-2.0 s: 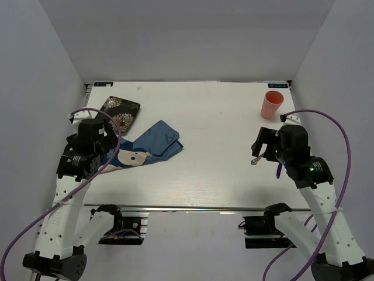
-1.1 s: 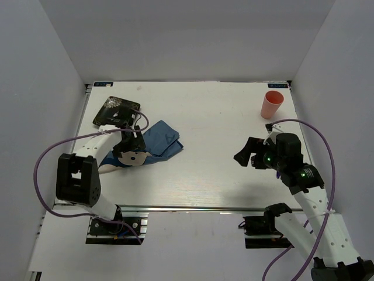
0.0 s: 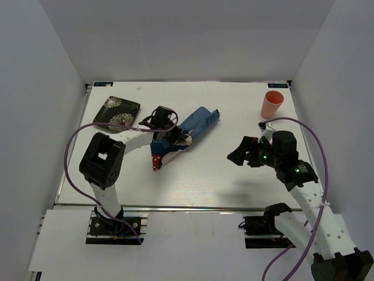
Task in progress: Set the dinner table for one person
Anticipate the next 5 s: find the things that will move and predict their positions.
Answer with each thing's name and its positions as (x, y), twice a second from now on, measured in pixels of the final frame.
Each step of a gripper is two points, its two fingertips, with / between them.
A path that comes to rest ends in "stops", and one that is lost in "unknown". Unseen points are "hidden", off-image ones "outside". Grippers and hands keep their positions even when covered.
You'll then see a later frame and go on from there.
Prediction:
blue patterned cloth placemat: (183, 136) (190, 135) (190, 135) (190, 135) (190, 135) (193, 132) (194, 135) (196, 138) (197, 140) (200, 146) (199, 148)
robot's left gripper: (188, 138)/(188, 138) (178, 132)/(191, 118) (138, 140)/(152, 131) (152, 142)/(163, 137) (160, 142)/(160, 142) (174, 130)/(174, 130) (196, 149)/(196, 149) (200, 156)/(200, 156) (201, 158)/(201, 158) (200, 175)/(210, 181) (149, 157)/(166, 148)
robot's right gripper: (228, 156)/(242, 156) (223, 152)/(237, 155) (214, 149)/(228, 152) (211, 148)/(225, 151) (211, 148)/(224, 151) (210, 146)/(222, 150) (200, 144)/(210, 151) (196, 152)/(204, 164) (201, 153)/(208, 166) (225, 138)/(235, 150) (203, 138)/(219, 140)

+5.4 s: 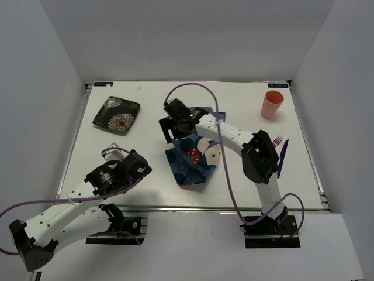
blue patterned cloth placemat: (198, 149) (198, 149) (199, 150) (199, 150) (199, 150) (199, 150) (198, 145) (204, 134) (204, 147) (198, 96) (195, 106)
robot's left gripper: (132, 181)/(148, 167) (131, 185)/(147, 173) (136, 184)/(153, 174) (147, 174)/(164, 166) (159, 163)/(173, 156) (169, 152)/(169, 152) (168, 147)/(168, 147) (115, 90)/(115, 90) (138, 96)/(138, 96) (139, 45)/(139, 45) (141, 100)/(141, 100)
robot's right gripper: (169, 140)/(185, 134) (175, 145)/(187, 138) (177, 143)/(177, 143) (191, 146)/(191, 146) (200, 149)/(200, 149) (204, 149)/(204, 149) (208, 145)/(208, 145) (288, 110)/(288, 110) (263, 106)/(263, 106) (255, 51)/(255, 51) (245, 117)/(245, 117)

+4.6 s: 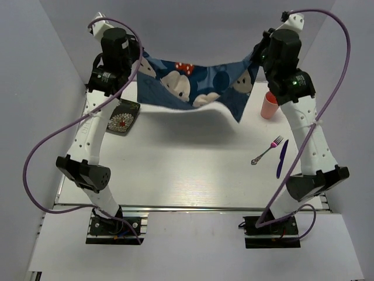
blue patterned cloth placemat: (198, 85) (195, 109) (194, 119) (193, 122) stops
robot's left gripper: (136, 42)/(136, 42) (140, 113)/(143, 111) (131, 130)/(144, 120) (147, 144)/(161, 134) (146, 150)/(159, 139) (145, 153)/(159, 142) (143, 148)/(158, 138) (141, 143)/(155, 133) (125, 138)/(138, 125) (119, 156)/(122, 139) (123, 143)/(123, 128)
robot's right gripper: (256, 47)/(256, 47) (242, 129)/(245, 130) (232, 128)/(247, 133) (221, 140)/(236, 144) (222, 142)/(238, 144) (222, 141)/(238, 144) (223, 143)/(238, 147) (223, 142)/(239, 146) (218, 122)/(234, 124) (215, 155)/(221, 147) (219, 172)/(220, 161)

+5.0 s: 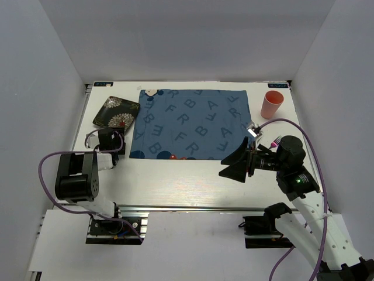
black square floral plate: (117, 114) (117, 114) (116, 112) (113, 110) (156, 87) (186, 101) (195, 116) (195, 122) stops
robot's left gripper: (124, 142)/(123, 127) (124, 133)/(124, 123) (121, 129)/(121, 128) (110, 124)/(111, 122) (142, 99)/(142, 98) (172, 117)/(172, 117) (182, 128)/(182, 127) (181, 134)/(181, 133) (180, 133)/(181, 132) (177, 133)/(182, 124) (168, 132)/(176, 120)
robot's right gripper: (219, 172)/(220, 162) (218, 171)/(220, 162) (217, 171)/(220, 162) (218, 170)/(221, 161) (220, 162)/(228, 157) (222, 162)/(232, 159) (225, 161)/(237, 159) (226, 161)/(238, 159) (226, 161)/(237, 159) (225, 161)/(237, 159) (222, 140)/(237, 143)

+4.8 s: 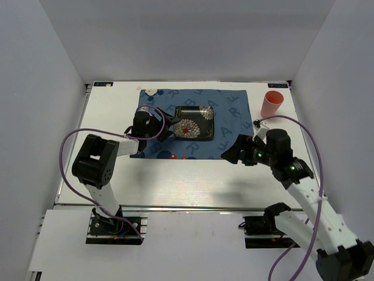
pink plastic cup: (272, 105) (272, 105) (272, 105) (272, 104) (257, 89) (241, 84) (236, 89) stops
robot's left gripper: (173, 132)/(180, 120) (156, 134)/(169, 123) (143, 153)/(161, 148) (146, 154)/(162, 151) (146, 154)/(163, 151) (146, 156)/(163, 152) (146, 156)/(163, 152) (146, 156)/(163, 152) (146, 156)/(162, 152) (135, 151)/(153, 146) (128, 153)/(147, 148)
robot's right gripper: (222, 155)/(235, 156) (233, 99)/(250, 103) (254, 101)/(271, 101) (257, 102)/(268, 102) (255, 92)/(256, 92) (233, 86)/(234, 86) (231, 90)/(232, 90) (227, 92)/(235, 91) (227, 78)/(243, 78) (269, 125)/(285, 136) (274, 151)/(288, 163)

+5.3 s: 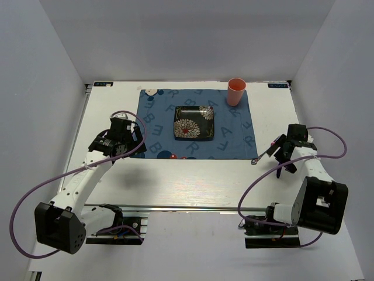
dark blue knife: (282, 159) (282, 159) (279, 155) (280, 154) (270, 147) (244, 134) (241, 134) stops
robot's right gripper: (271, 156)/(286, 168) (271, 163)/(282, 172) (275, 165)/(275, 165) (276, 168)/(278, 169) (267, 152)/(269, 153) (243, 141)/(244, 141) (241, 143)/(243, 143) (242, 142)/(243, 142) (238, 142)/(246, 142) (255, 131)/(267, 137) (266, 146)/(273, 152)

